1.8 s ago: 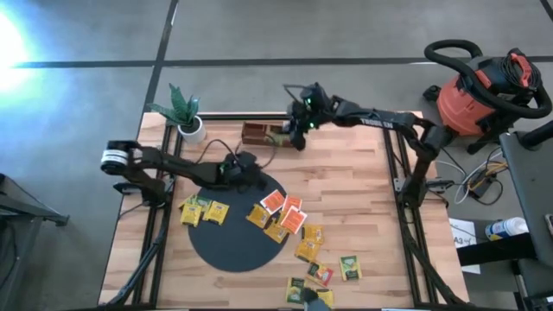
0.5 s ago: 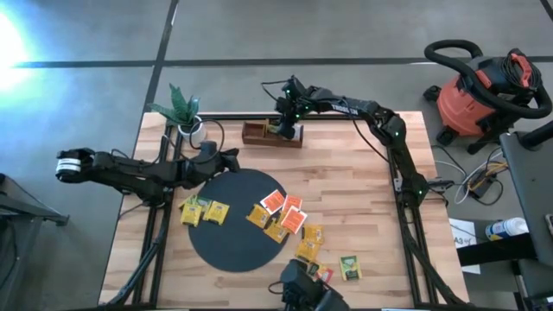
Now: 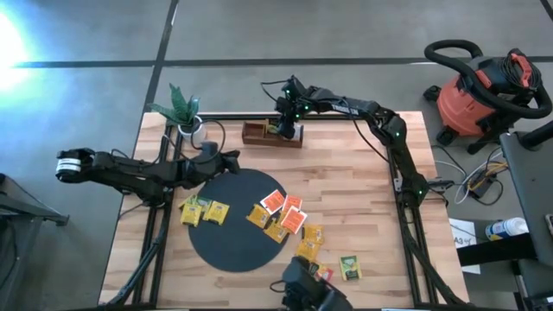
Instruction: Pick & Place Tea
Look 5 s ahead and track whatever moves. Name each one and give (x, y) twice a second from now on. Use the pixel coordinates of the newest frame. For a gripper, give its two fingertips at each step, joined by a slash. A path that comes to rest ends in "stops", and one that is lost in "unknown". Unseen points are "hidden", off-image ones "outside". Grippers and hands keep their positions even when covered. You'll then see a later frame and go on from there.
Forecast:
robot's left gripper: (238, 151)/(240, 152) (244, 176)/(246, 176) (256, 204)/(258, 206) (268, 218)/(269, 220) (299, 228)/(299, 230) (301, 235)/(301, 237) (299, 233)/(300, 235) (308, 231)/(309, 233) (311, 230)/(312, 232) (311, 227)/(313, 231) (309, 226)/(310, 231)
robot's right gripper: (276, 127)/(278, 122) (289, 133)/(290, 127) (314, 168)/(315, 162) (323, 205)/(327, 200) (328, 223)/(334, 220) (320, 232)/(326, 230) (315, 235)/(320, 233) stops

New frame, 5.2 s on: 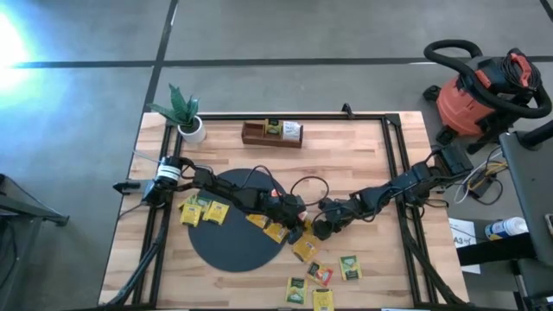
amber tea packet: (308, 230) (294, 202) (257, 156) (278, 156) (276, 133) (282, 134) (285, 138) (288, 143) (288, 143) (286, 149) (284, 157)
orange and white tea packet: (295, 216) (290, 205) (294, 184) stops
robot's left gripper: (306, 227)/(307, 229) (292, 198)/(292, 198) (256, 160)/(257, 160) (275, 158)/(275, 158) (274, 134)/(274, 134) (278, 134)/(278, 134) (283, 137)/(283, 137) (286, 145)/(286, 145) (285, 140)/(286, 139) (280, 145)/(283, 150) (270, 150)/(272, 158)
robot's right gripper: (315, 235)/(318, 233) (309, 222)/(312, 219) (302, 186)/(304, 184) (294, 161)/(296, 155) (294, 156)/(297, 148) (292, 153)/(295, 143) (290, 152)/(293, 142) (291, 147)/(292, 143) (292, 146)/(292, 145) (288, 162)/(288, 161) (287, 167)/(287, 167)

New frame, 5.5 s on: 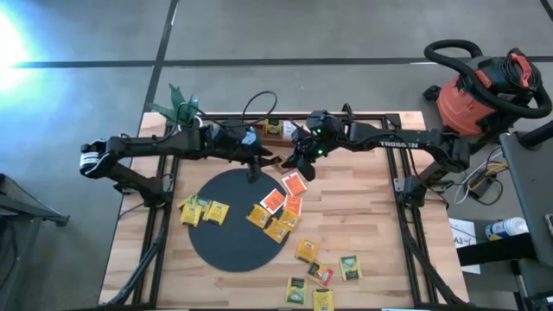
amber tea packet: (281, 165) (279, 159) (269, 144) (255, 124) (257, 125) (258, 126) (258, 127) (257, 126) stops
robot's left gripper: (272, 154)/(274, 161) (275, 159)/(275, 160) (266, 143)/(266, 143) (249, 121)/(249, 121) (252, 121)/(252, 121) (251, 126)/(251, 126) (251, 123)/(251, 124) (247, 118)/(248, 122) (252, 108)/(254, 112) (233, 170)/(236, 175) (214, 201)/(218, 205)
robot's right gripper: (283, 167)/(283, 166) (280, 162)/(280, 162) (284, 156)/(285, 150) (290, 154)/(292, 146) (293, 146)/(296, 141) (294, 143)/(297, 138) stops

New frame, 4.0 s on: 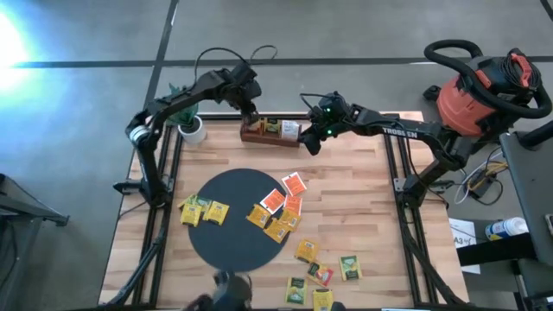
yellow tea packet: (323, 301) (323, 301) (323, 301) (323, 301) (323, 301) (323, 301) (323, 301) (323, 301) (322, 301) (315, 280) (291, 231)
red and green tea packet: (320, 274) (320, 274) (320, 274) (320, 274) (320, 274) (320, 274) (320, 274) (320, 274) (319, 274) hidden (317, 229)
amber tea packet: (307, 251) (307, 251) (307, 251) (307, 251) (307, 251) (307, 251) (307, 251) (307, 251) (307, 251) (302, 250) (293, 210)
robot's left gripper: (252, 108)/(254, 112) (233, 170)/(236, 175) (214, 201)/(218, 205) (246, 197)/(248, 202) (248, 196)/(249, 201) (254, 197)/(255, 203) (249, 201)/(250, 207) stops
robot's right gripper: (297, 141)/(300, 137) (297, 143)/(299, 138) (297, 144)/(299, 140) (312, 170)/(314, 166) (329, 215)/(333, 212) (332, 263)/(337, 261) (327, 298)/(332, 293) (324, 298)/(329, 294) (321, 302)/(325, 298) (314, 271)/(318, 266) (293, 231)/(297, 226)

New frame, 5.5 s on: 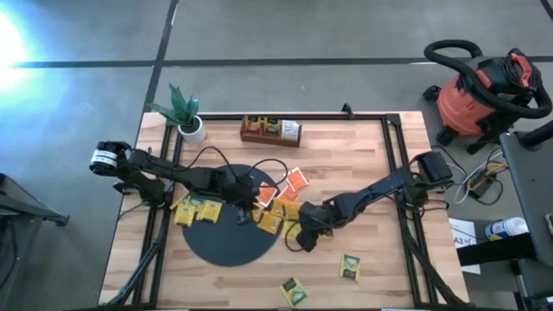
yellow tea packet: (292, 232) (292, 230) (293, 230) (293, 222) (293, 215) (292, 199) (296, 179) (304, 159) (311, 146) (297, 153) (280, 179)
robot's left gripper: (258, 203)/(259, 208) (275, 220)/(275, 225) (285, 240)/(286, 246) (290, 236)/(291, 242) (279, 228)/(281, 234) (265, 196)/(269, 199) (267, 186)/(271, 187) (275, 157)/(278, 156) (277, 148)/(280, 146) (278, 144)/(280, 142) (274, 144)/(276, 144)
robot's right gripper: (304, 235)/(308, 230) (300, 228)/(305, 224) (299, 227)/(304, 223) (295, 227)/(299, 222) (297, 224)/(297, 224) (294, 207)/(294, 207) (301, 175)/(301, 175) (311, 153)/(311, 153) (316, 143)/(316, 143) (305, 151)/(305, 150) (281, 185)/(281, 185)

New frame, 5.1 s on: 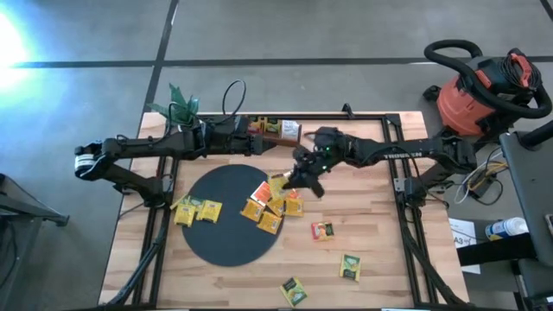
yellow tea packet: (278, 186) (303, 181) (306, 184) (306, 186) (306, 186) (305, 186) (306, 187) (305, 184) (305, 174) (291, 156) (278, 139)
robot's left gripper: (273, 144)/(276, 144) (281, 150)/(281, 157) (293, 149)/(293, 157) (299, 158)/(299, 166) (304, 167)/(303, 175) (304, 177)/(302, 184) (303, 183)/(303, 183) (303, 181)/(303, 181) (299, 170)/(299, 170) (266, 119)/(266, 119) (264, 117)/(264, 117)
robot's right gripper: (284, 189)/(284, 189) (308, 183)/(308, 183) (311, 186)/(311, 186) (311, 186)/(311, 186) (310, 185)/(310, 185) (310, 186)/(309, 186) (308, 187)/(308, 187) (306, 183)/(304, 184) (314, 189)/(307, 192) (315, 195)/(311, 199) (315, 195)/(312, 198)

